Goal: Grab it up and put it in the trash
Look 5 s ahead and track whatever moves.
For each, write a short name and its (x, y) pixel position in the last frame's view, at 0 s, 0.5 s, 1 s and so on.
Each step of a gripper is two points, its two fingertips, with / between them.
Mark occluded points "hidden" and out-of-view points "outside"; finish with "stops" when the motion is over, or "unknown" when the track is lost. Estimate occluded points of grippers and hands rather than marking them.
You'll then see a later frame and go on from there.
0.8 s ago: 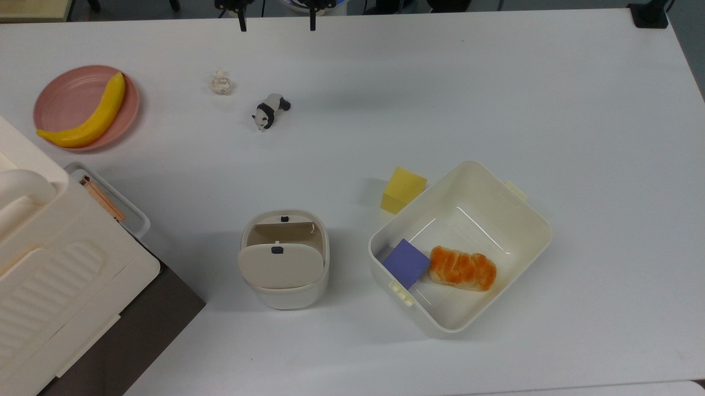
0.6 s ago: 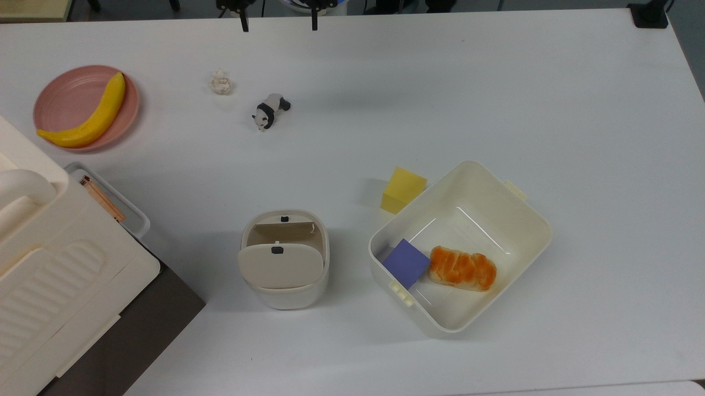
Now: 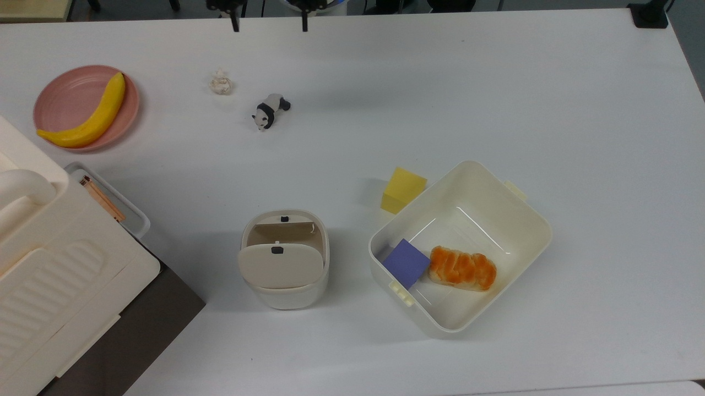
crumpled white paper ball: (221, 82) (221, 82) (221, 82) (221, 82) hidden (218, 88) (210, 100) (216, 130) (253, 183) (273, 228) (290, 244)
gripper: (240, 27)/(302, 27) (192, 26)/(254, 22) (167, 30)/(223, 27) (195, 45)/(242, 41) (209, 89)/(251, 85) (208, 88)/(228, 86) (200, 94)/(210, 94) (209, 119)/(221, 120) (247, 183)/(261, 184) (255, 235)/(280, 236) (257, 237)/(319, 237)

